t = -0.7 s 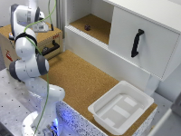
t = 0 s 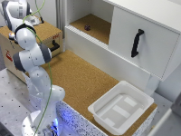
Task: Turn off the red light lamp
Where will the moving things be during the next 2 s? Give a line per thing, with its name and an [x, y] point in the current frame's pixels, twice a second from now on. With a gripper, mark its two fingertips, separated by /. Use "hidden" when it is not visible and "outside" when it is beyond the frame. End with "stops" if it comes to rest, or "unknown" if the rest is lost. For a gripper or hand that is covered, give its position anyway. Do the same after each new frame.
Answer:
gripper: [25, 26]/[14, 28] [18, 25]/[8, 29] [16, 26]/[8, 30] [15, 27]/[11, 28] [12, 28]/[12, 29]

